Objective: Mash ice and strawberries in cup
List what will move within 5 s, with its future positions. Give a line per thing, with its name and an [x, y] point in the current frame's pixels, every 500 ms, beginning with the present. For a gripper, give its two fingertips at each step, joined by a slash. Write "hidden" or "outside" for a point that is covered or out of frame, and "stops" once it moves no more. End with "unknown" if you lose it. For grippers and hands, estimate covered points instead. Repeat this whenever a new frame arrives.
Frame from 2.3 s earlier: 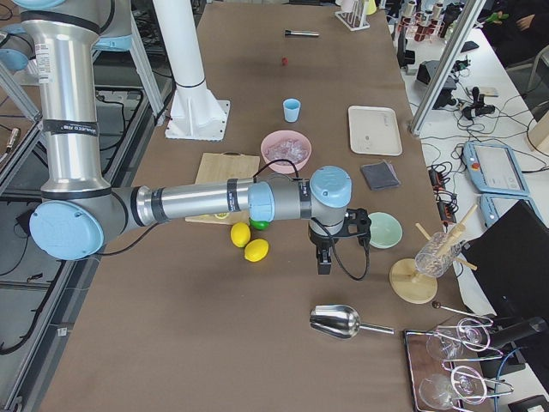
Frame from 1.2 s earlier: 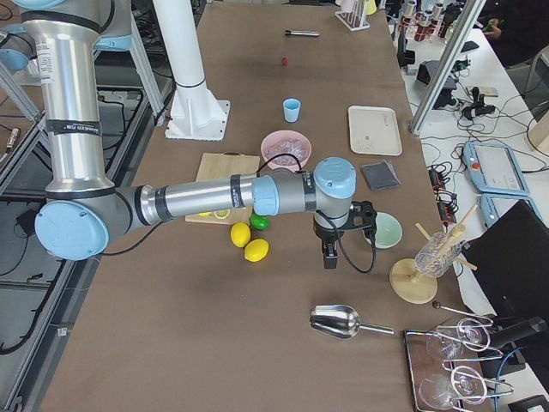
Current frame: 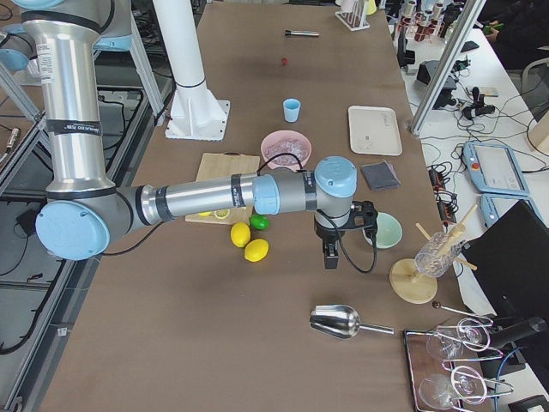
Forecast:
robot's right gripper: [326, 235]/[328, 265] [327, 234]/[330, 263] [326, 212]/[328, 240] [324, 187]/[330, 212] [317, 164]/[323, 184] [308, 139]/[315, 156] [299, 133]/[308, 148] [293, 138]/[301, 152] [293, 141]/[301, 155] [292, 143]/[300, 156] [293, 148]/[297, 154]

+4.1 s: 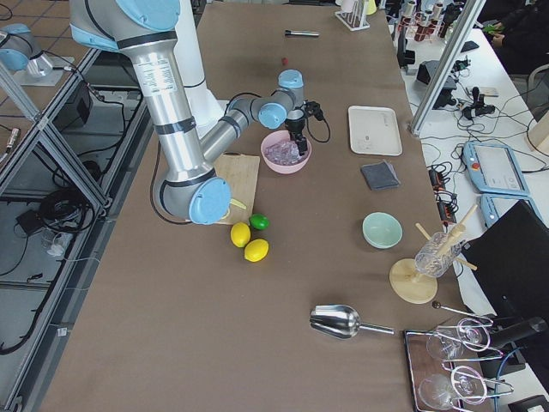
clear ice cube: [302, 154] [302, 153] [301, 151] [301, 150] [302, 132] [302, 114] [303, 100] hidden hidden hidden hidden
robot's right gripper: [293, 142]/[301, 155] [293, 145]/[299, 155] [294, 148]/[297, 153] [298, 146]/[300, 150] [303, 130]/[305, 134] [305, 106]/[306, 109] [299, 95]/[300, 99] [293, 100]/[294, 103] [293, 101]/[294, 106] [291, 100]/[294, 114] [295, 119]/[298, 134]

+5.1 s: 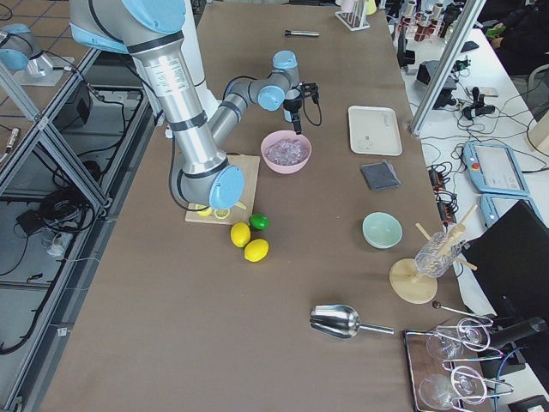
clear ice cube: [280, 158] [280, 158] [280, 158] [280, 158] [280, 158] [280, 158] [280, 159] [284, 146] [289, 128] [293, 109] [295, 98]
robot's right gripper: [295, 122]/[298, 137] [287, 139]/[290, 154] [281, 142]/[284, 156] [275, 143]/[278, 156] [276, 146]/[278, 158] [277, 148]/[279, 158] [278, 154]/[280, 159] [281, 149]/[283, 153] [287, 125]/[288, 129] [293, 103]/[293, 107] [295, 92]/[295, 95]

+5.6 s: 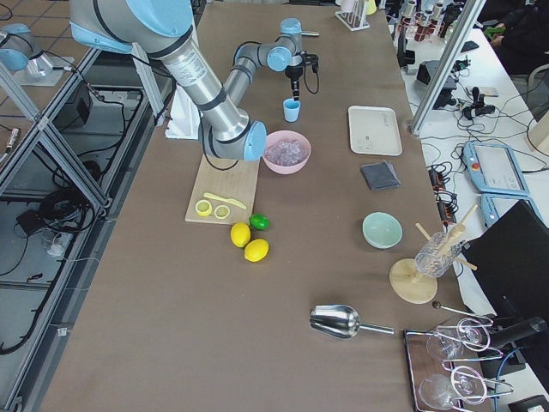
robot's right gripper: [296, 97]/[296, 100] [291, 98]/[292, 106] [290, 96]/[292, 110] [293, 113]/[296, 128] [292, 129]/[294, 144] [289, 137]/[291, 151] [288, 142]/[289, 153] [288, 139]/[289, 147] [288, 141]/[289, 148] stops

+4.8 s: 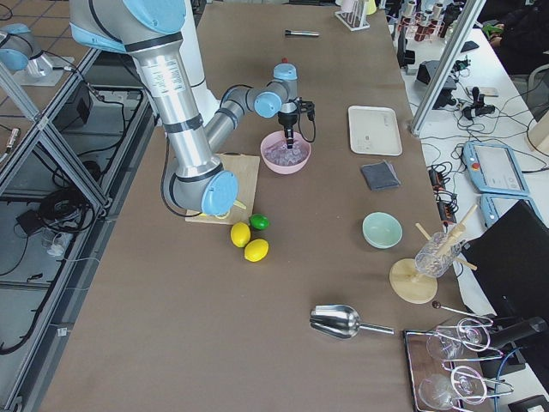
clear ice cube: [290, 149] [296, 131] [302, 113] [301, 106] [298, 102] [296, 100] hidden hidden hidden hidden hidden
robot's right gripper: [289, 145]/[290, 148] [293, 133]/[293, 136] [301, 110]/[301, 114] [300, 90]/[300, 94] [298, 94]/[298, 97] [295, 96]/[295, 101] [292, 92]/[292, 104] [291, 104]/[294, 118] [303, 123]/[309, 137] [317, 160]/[327, 177] [330, 198]/[343, 219]

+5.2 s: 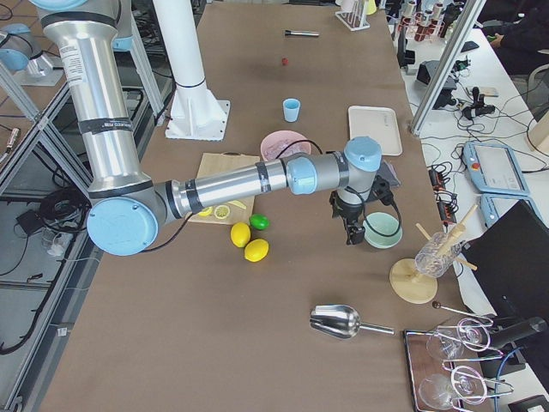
robot's left gripper: outside outside outside outside outside/[307, 6] [306, 10]/[306, 15] [305, 14]/[306, 21] [303, 24]/[303, 31] [298, 41]/[297, 49] [291, 52]/[290, 59] [287, 56]/[285, 62]
robot's right gripper: [336, 218]/[349, 242] [349, 248]/[360, 276] [353, 262]/[365, 291] [355, 260]/[366, 291] [356, 256]/[367, 286] [358, 256]/[369, 287] [359, 255]/[370, 286] [359, 255]/[369, 286] [361, 254]/[372, 284] stops

